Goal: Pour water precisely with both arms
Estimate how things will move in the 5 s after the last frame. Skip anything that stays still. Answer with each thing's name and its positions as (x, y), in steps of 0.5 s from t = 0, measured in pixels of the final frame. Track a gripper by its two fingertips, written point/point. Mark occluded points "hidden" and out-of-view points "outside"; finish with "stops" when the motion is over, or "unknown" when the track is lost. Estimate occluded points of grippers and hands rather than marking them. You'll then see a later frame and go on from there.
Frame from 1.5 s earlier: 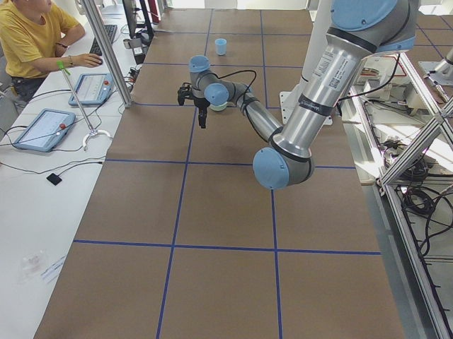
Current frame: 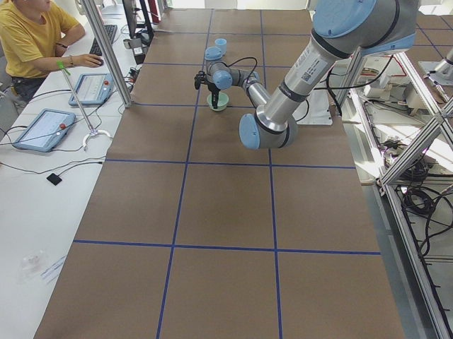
pale green bowl: (218, 102) (216, 102) (214, 102) (213, 110) (213, 141) (213, 171) (214, 192) (211, 193) (208, 194) stops
robot's left gripper: (216, 109)/(217, 103) (216, 107)/(217, 107) (214, 103)/(214, 103) (213, 115)/(213, 115) (210, 146)/(210, 146) (206, 180)/(207, 179) (207, 202)/(207, 201) (205, 205)/(205, 204) (199, 203)/(199, 203) (202, 198)/(202, 198) (205, 197)/(205, 194)

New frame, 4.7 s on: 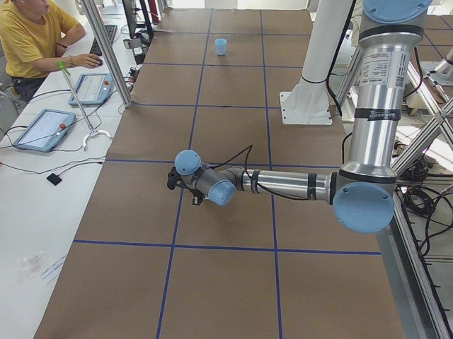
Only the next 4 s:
robot's left gripper: (203, 197)/(204, 196) (204, 199)/(206, 192) (203, 198)/(207, 184) (195, 210)/(201, 192) (190, 243)/(198, 223) (186, 255)/(195, 229) (187, 256)/(194, 229) (185, 256)/(192, 229) (181, 253)/(190, 227)

